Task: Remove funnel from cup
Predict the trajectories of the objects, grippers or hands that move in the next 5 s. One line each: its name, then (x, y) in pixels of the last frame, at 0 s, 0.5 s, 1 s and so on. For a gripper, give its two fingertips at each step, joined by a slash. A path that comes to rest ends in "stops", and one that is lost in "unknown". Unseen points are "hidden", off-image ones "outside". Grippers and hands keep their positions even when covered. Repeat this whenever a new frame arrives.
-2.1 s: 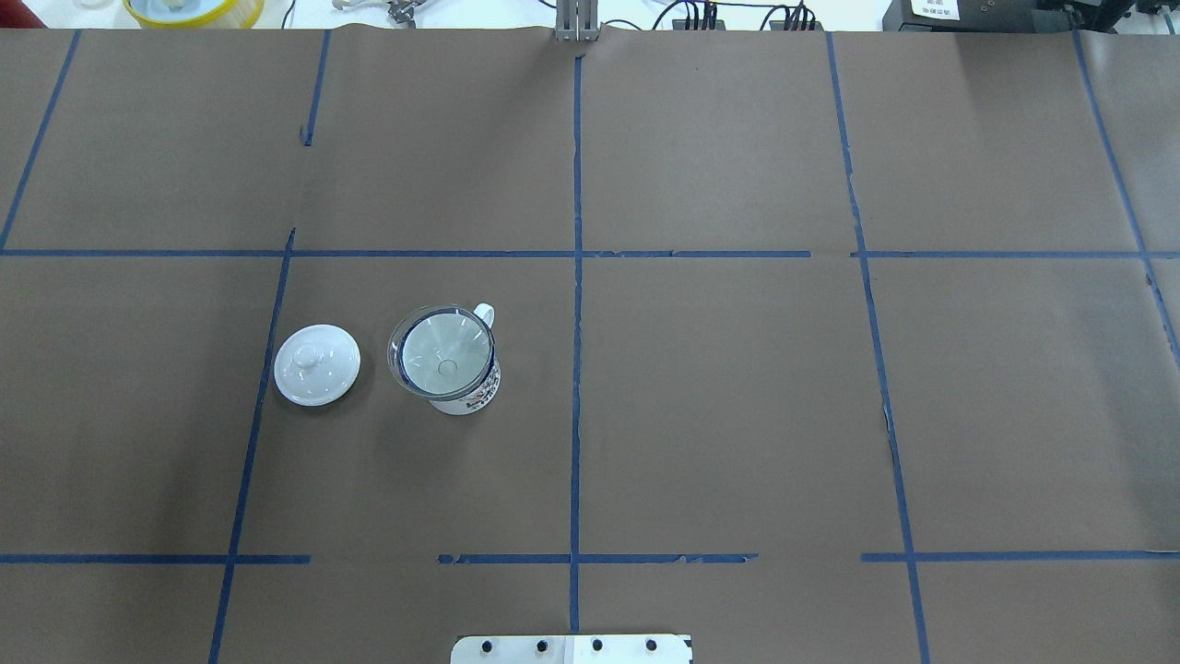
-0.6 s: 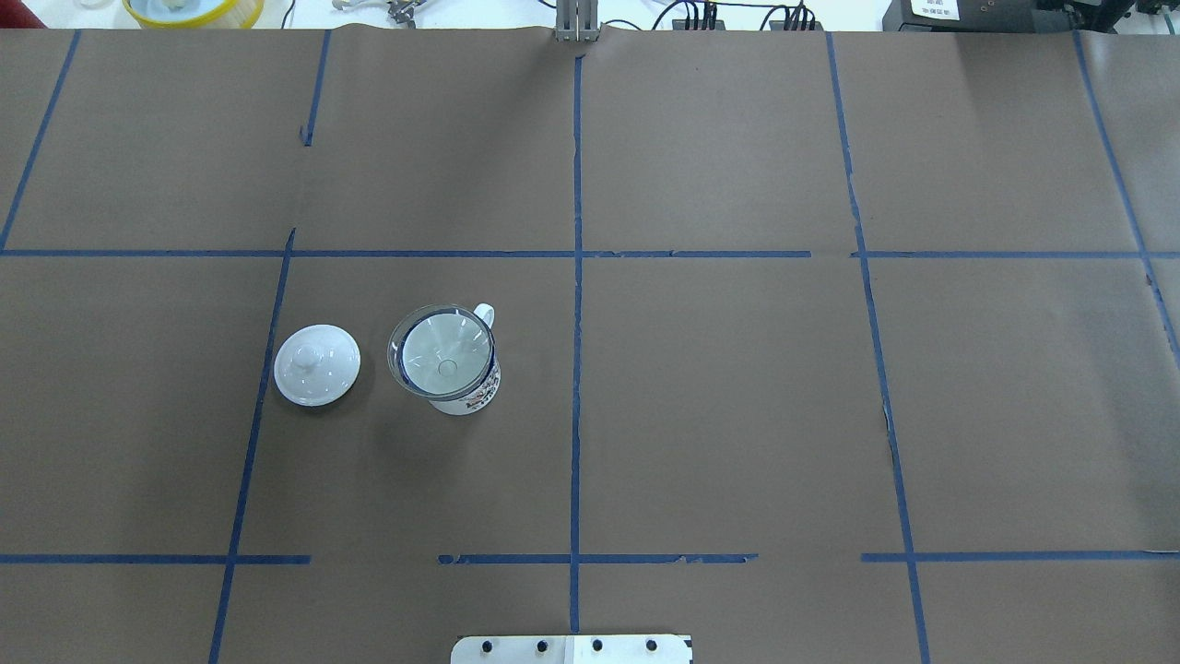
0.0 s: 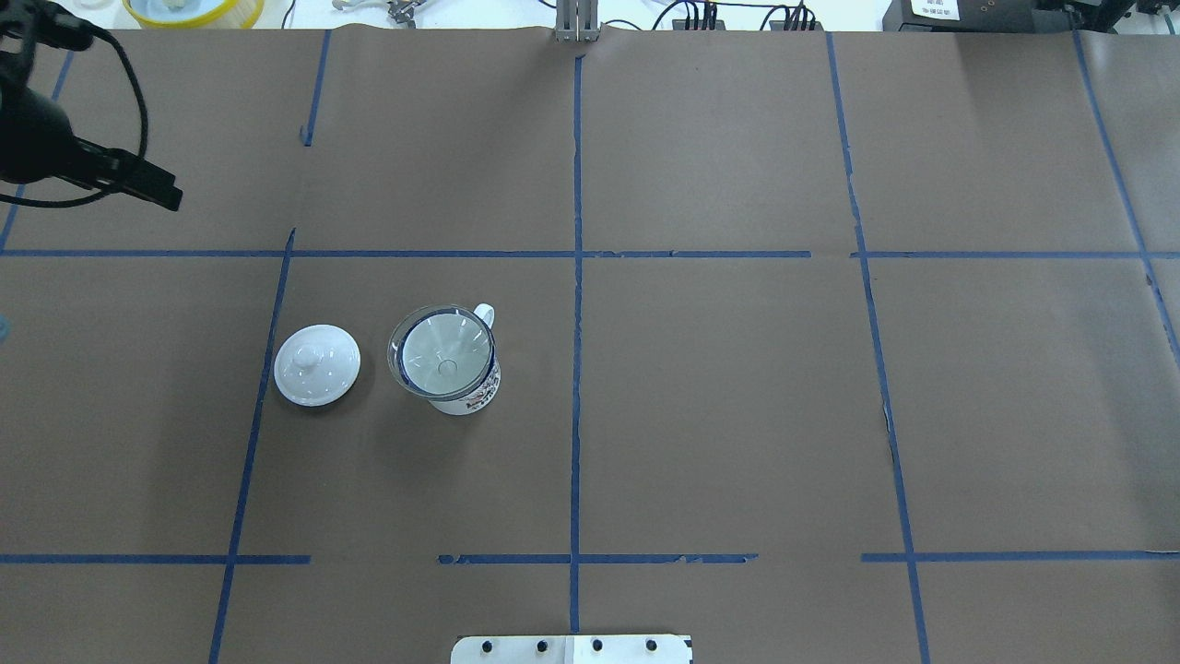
robot's left gripper: (95, 179)/(174, 199) (228, 264)/(299, 282) (270, 318)/(341, 329) (266, 326)/(336, 336) (265, 332)/(333, 340) (280, 346)/(340, 352) (288, 349)/(340, 354) (294, 352)/(333, 355) (296, 351)/(331, 355) stops

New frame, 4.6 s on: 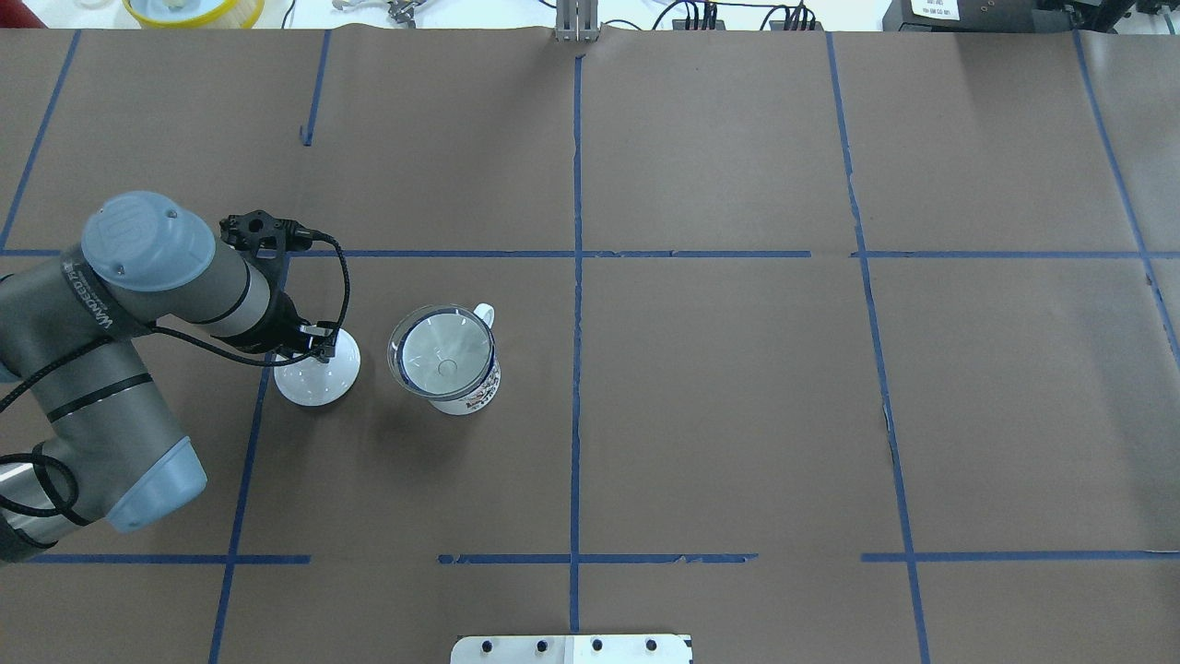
clear glass funnel: (442, 352) (442, 352) (442, 352) (442, 352) (442, 352) (442, 352) (442, 352) (442, 352) (445, 353) (443, 344) (405, 286)
robot's left gripper: (294, 352)/(328, 355) (296, 353)/(322, 355) (294, 352)/(320, 355) (278, 347)/(332, 352) (251, 311)/(331, 317) (283, 292)/(366, 293) (338, 333)/(414, 330) (364, 360)/(418, 358) (389, 361)/(404, 360) (398, 355)/(402, 354) (359, 295)/(362, 295)

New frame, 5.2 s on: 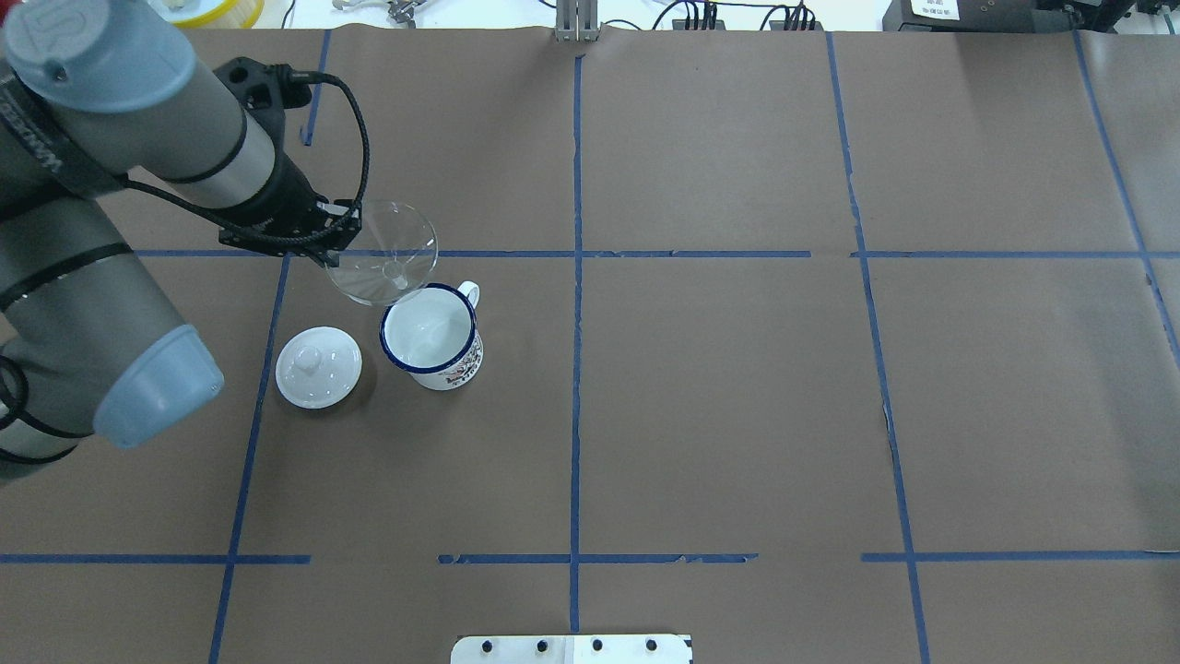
clear glass funnel: (382, 253) (362, 159) (356, 71) (352, 87) (348, 119) (343, 138) (343, 153) (349, 164) stops
robot's left gripper: (332, 260)/(336, 259) (304, 168)/(308, 167) (316, 73)/(319, 72) (290, 50)/(293, 50) (305, 118)/(308, 118) (301, 139)/(304, 139) (306, 154)/(309, 154) (301, 160)/(322, 160) (286, 158)/(345, 160) (270, 176)/(328, 185) (256, 218)/(321, 228)

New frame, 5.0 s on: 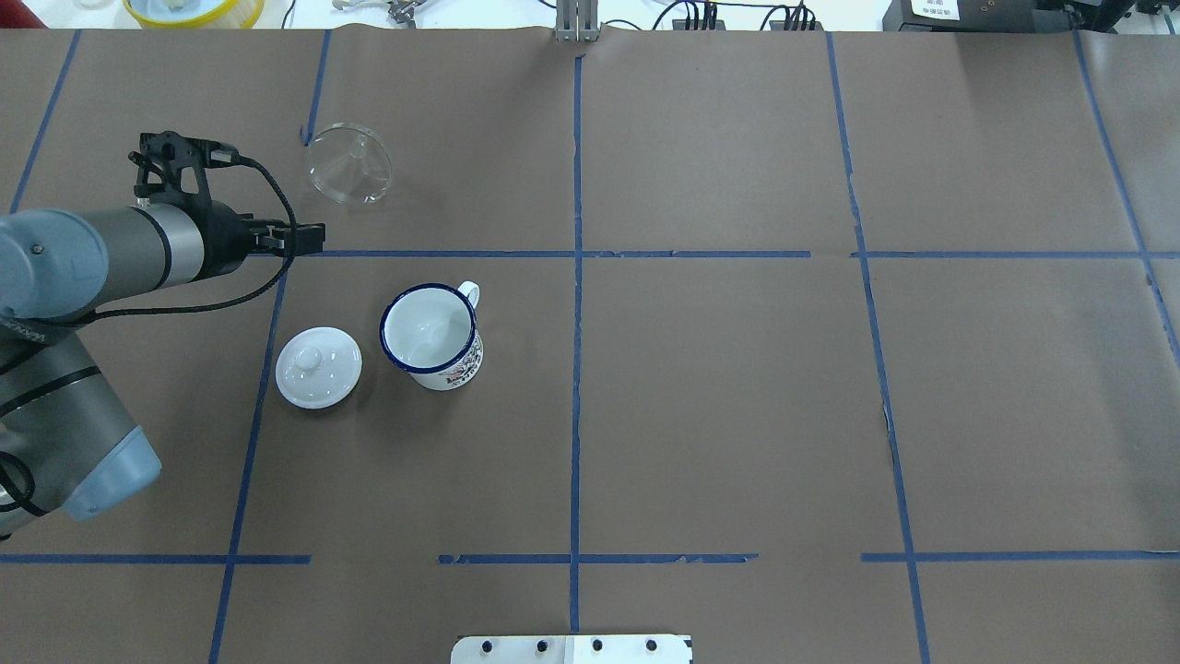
robot's left gripper: (255, 222)/(321, 232) (257, 284)/(322, 293) (258, 308)/(325, 316) (266, 309)/(327, 315) (273, 316)/(334, 323) (281, 327)/(339, 334) (288, 332)/(334, 338) (289, 343)/(332, 349) (293, 347)/(331, 353) (301, 348)/(325, 351) (284, 339)/(311, 343)

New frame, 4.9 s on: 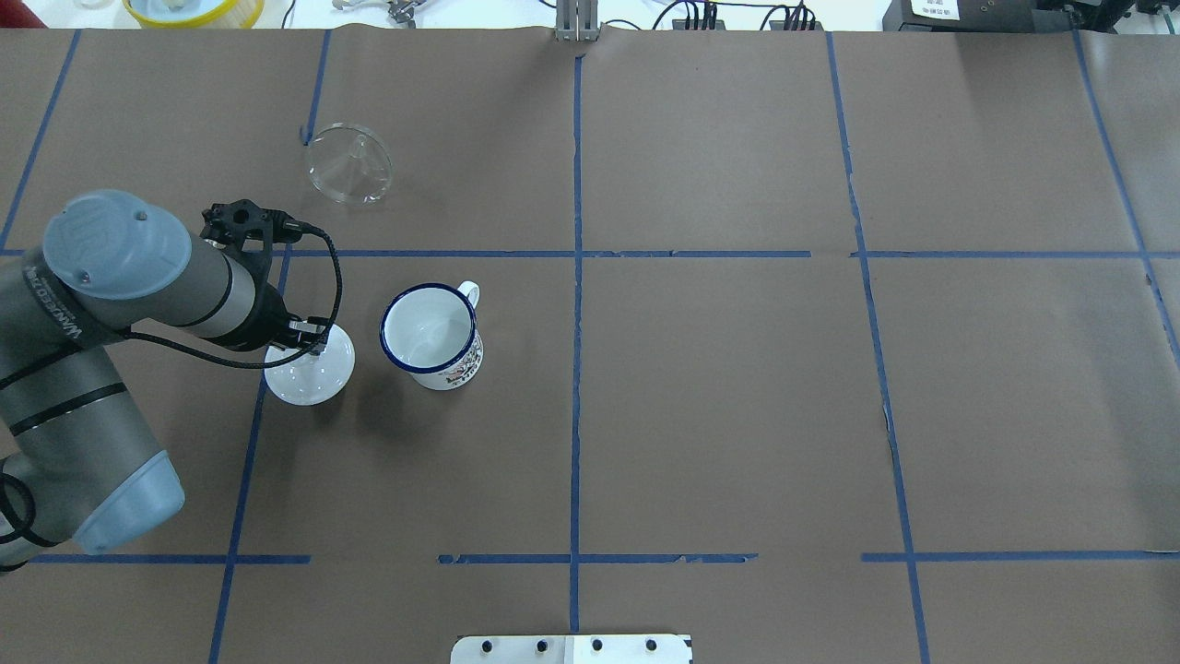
white lid with knob: (310, 361) (323, 331) (361, 317) (412, 321) (420, 325) stops
robot's left gripper: (291, 342)/(317, 346) (282, 303)/(313, 308) (349, 286)/(379, 290) (395, 297)/(423, 300) (405, 299)/(432, 302) (409, 299)/(436, 302) (409, 302)/(436, 305) (399, 301)/(445, 306) (378, 293)/(454, 302) (284, 201)/(365, 213) (13, 99)/(94, 125)

